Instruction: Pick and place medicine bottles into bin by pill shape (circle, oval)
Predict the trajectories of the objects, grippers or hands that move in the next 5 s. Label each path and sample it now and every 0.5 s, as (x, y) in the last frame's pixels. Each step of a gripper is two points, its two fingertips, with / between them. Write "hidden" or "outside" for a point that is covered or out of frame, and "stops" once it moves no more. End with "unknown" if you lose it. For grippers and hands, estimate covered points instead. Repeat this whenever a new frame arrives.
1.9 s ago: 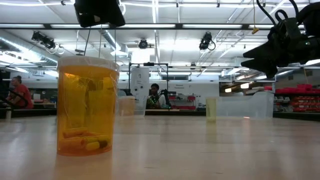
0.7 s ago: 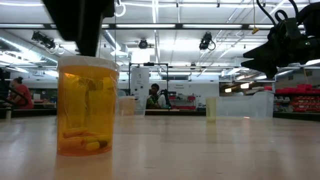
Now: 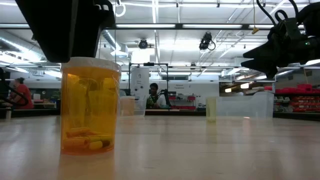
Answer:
orange pill bottle with white cap: (90, 106) (98, 106) (100, 106) (124, 89) (142, 74) (141, 69) (139, 64) (134, 66) (126, 71) (119, 80) (115, 93)
robot's left gripper: (81, 76)/(54, 61) (93, 80)/(72, 67) (105, 94)/(92, 94) (118, 90)/(112, 90) (146, 68)/(145, 66) (148, 63)/(148, 64) (139, 62)/(140, 62) (132, 63)/(133, 63) (127, 71)/(128, 71) (119, 79)/(123, 78) (115, 90)/(119, 90)

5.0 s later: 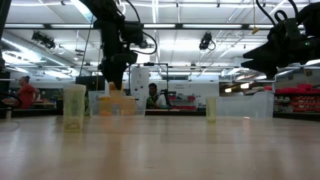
orange pill bottle with white cap: (115, 93) (115, 99) (116, 99) (117, 102) (117, 104) stops
robot's left gripper: (115, 90)/(119, 90) (114, 95)/(119, 95) (115, 95)/(120, 95) (116, 95)/(121, 95) (116, 94)/(121, 95) (136, 74)/(139, 71) (130, 69)/(130, 64) (80, 68)/(77, 65) (57, 106)/(44, 108) (72, 114)/(66, 116) (74, 115)/(71, 116)

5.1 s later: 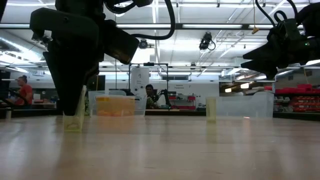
pale yellow pill bottle: (74, 108) (102, 105) (129, 101) (152, 99) (158, 102) (164, 105) (166, 108) stops
robot's left gripper: (74, 115)/(72, 115) (96, 109)/(95, 109) (129, 104)/(129, 104) (157, 101)/(159, 100) (177, 93)/(179, 93) (166, 106)/(168, 107) (164, 112)/(167, 113) (164, 112)/(166, 113) (162, 112)/(165, 114) (159, 104)/(162, 106) (156, 82)/(157, 83)

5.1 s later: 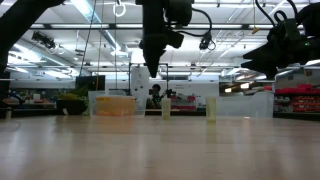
robot's left gripper: (153, 78)/(154, 78) (128, 70)/(129, 71) (119, 66)/(120, 66) (110, 63)/(110, 62) (101, 54)/(100, 53) (95, 49)/(94, 47) (90, 45)/(89, 44) (86, 45)/(85, 44) (86, 48)/(85, 47) stops

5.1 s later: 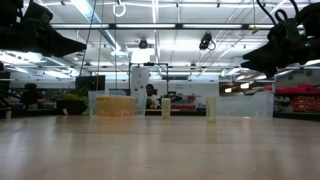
robot's right gripper: (243, 59)/(241, 67) (243, 59)/(241, 67) (243, 59)/(241, 67) (243, 59)/(241, 67) (241, 54)/(240, 63) (241, 37)/(242, 44) (240, 37)/(243, 43) (242, 40)/(245, 44) (242, 40)/(245, 44) (238, 33)/(241, 38) (215, 45)/(218, 51)

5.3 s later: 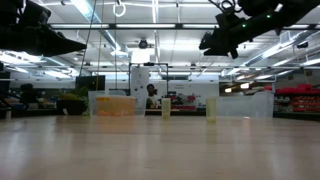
robot's right gripper: (199, 49)/(203, 54) (194, 60)/(199, 65) (197, 58)/(200, 64) (200, 65)/(201, 69) (206, 76)/(205, 80) (209, 87)/(208, 90) (201, 89)/(200, 90) (203, 98)/(203, 99) (204, 99)/(204, 99) (215, 103)/(214, 103) (216, 104)/(215, 103)

